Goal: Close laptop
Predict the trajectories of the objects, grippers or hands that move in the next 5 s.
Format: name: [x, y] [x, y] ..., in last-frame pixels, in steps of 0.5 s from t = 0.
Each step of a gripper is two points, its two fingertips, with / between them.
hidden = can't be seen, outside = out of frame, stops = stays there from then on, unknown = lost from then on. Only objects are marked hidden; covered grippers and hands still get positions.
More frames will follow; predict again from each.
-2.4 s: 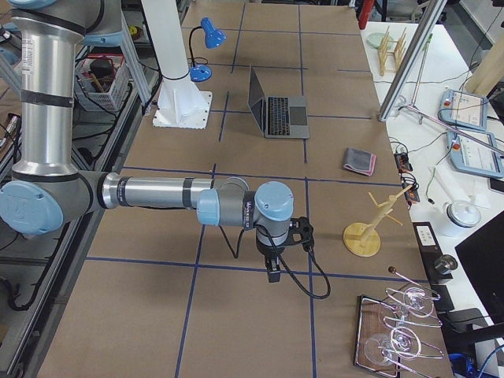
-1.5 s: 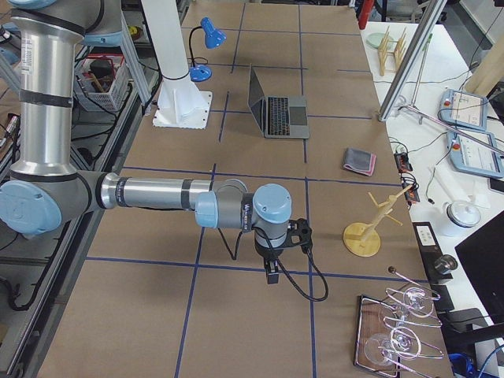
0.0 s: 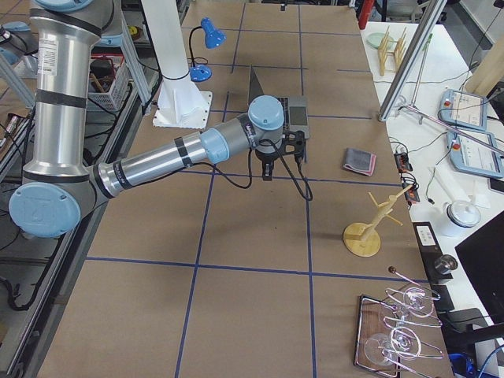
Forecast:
robot's left gripper: [285, 6]/[282, 11] [276, 24]/[275, 27] [261, 44]/[261, 44] [247, 58]/[246, 58] [237, 68]/[237, 68] [241, 72]/[241, 72] [241, 72]/[241, 72] [241, 72]/[241, 72] [242, 72]/[242, 72] [247, 70]/[247, 70] [254, 68]/[254, 68]
robot's right gripper: [270, 160]/[269, 178] [261, 144]/[259, 154] [250, 141]/[249, 143] [237, 131]/[237, 131] [230, 121]/[230, 121] [230, 113]/[230, 113] [232, 106]/[232, 106] [238, 108]/[238, 108] [241, 105]/[241, 105] [246, 102]/[246, 102] [250, 104]/[250, 104]

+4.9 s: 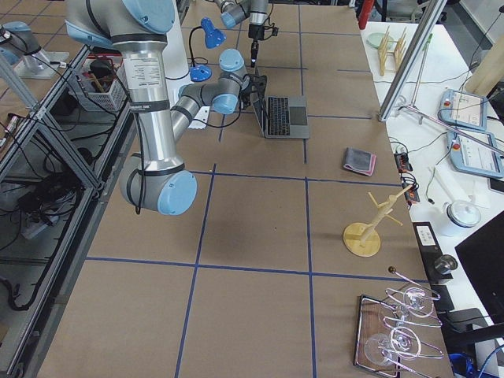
robot's left gripper: [253, 69]/[253, 69] [258, 69]/[258, 69] [262, 69]/[262, 69] [268, 70]/[268, 70] [272, 71]/[272, 71] [278, 77]/[278, 77] [286, 82]/[286, 82] [293, 88]/[293, 88] [296, 94]/[296, 94] [296, 94]/[296, 94] [302, 70]/[305, 74]
robot's right gripper: [248, 104]/[248, 104] [255, 100]/[255, 101] [263, 102]/[263, 102] [272, 105]/[272, 105] [282, 108]/[282, 108] [288, 114]/[288, 114] [292, 120]/[292, 120] [295, 125]/[295, 125] [297, 129]/[297, 129] [298, 129]/[298, 129] [307, 127]/[306, 136]

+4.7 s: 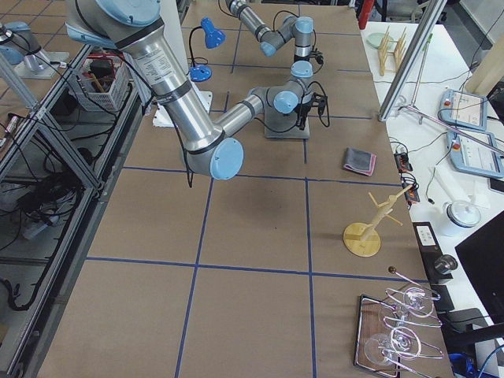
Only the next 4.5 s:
robot's left gripper: [299, 89]/[299, 90] [304, 52]/[306, 58] [305, 8]/[302, 16] outside outside stops
robot's right gripper: [302, 128]/[302, 129] [309, 133]/[309, 146] [303, 174]/[308, 194] [268, 224]/[272, 250] [254, 237]/[256, 264] stops

